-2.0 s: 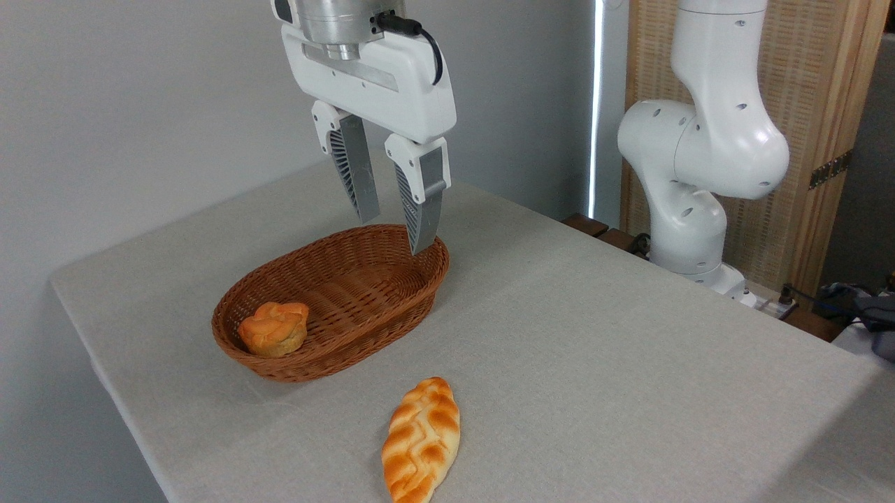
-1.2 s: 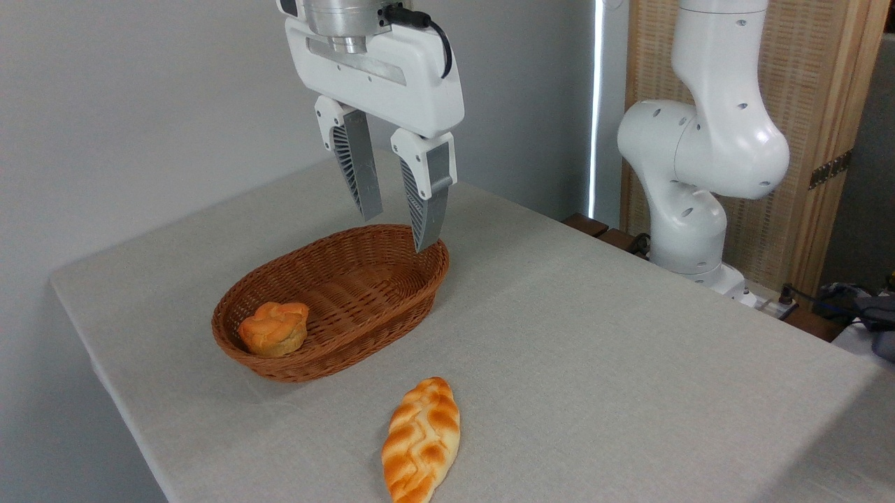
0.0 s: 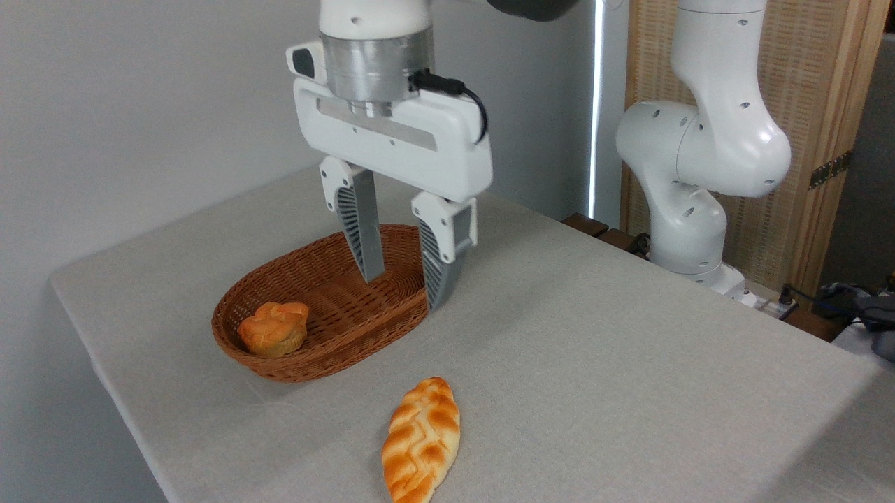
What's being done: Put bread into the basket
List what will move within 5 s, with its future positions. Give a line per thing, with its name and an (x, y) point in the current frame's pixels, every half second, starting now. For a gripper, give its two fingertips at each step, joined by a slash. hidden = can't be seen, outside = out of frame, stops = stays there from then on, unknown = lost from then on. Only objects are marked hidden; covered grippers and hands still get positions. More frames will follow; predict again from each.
robot gripper: (372, 279)/(434, 312) (375, 320)/(456, 334) (383, 361)/(466, 355) (380, 393)/(459, 384) (379, 410)/(456, 400) (385, 424)/(462, 412) (390, 423)/(466, 415) (392, 414)/(467, 416) (392, 413)/(468, 417) (392, 428)/(468, 433) (392, 434)/(467, 441)

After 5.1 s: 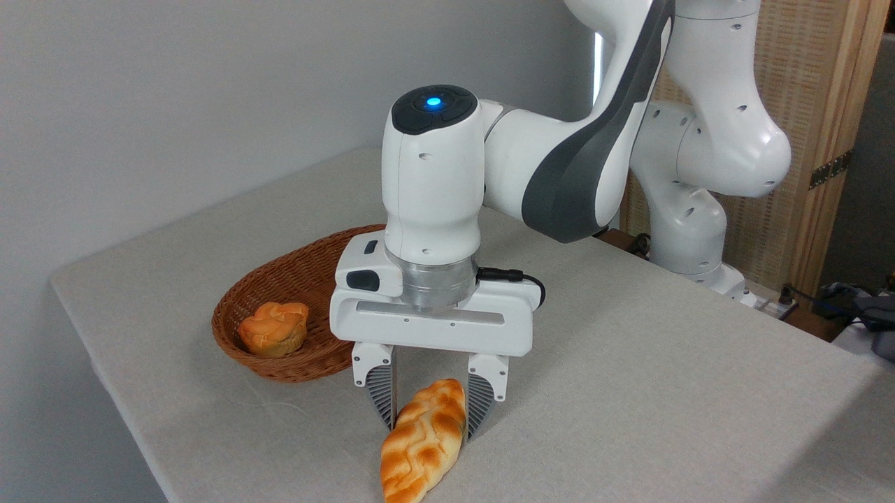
braided bread loaf: (424, 442) (397, 414) (370, 386) (323, 301) (328, 242) (346, 253) (362, 275) (373, 295) (368, 306) stops
robot gripper: (392, 435)/(467, 442) (374, 398)/(440, 406) (356, 362)/(414, 370) (313, 277)/(361, 289) (320, 224)/(355, 239) (334, 233)/(369, 248) (334, 236)/(373, 254) (334, 238)/(376, 258) stops

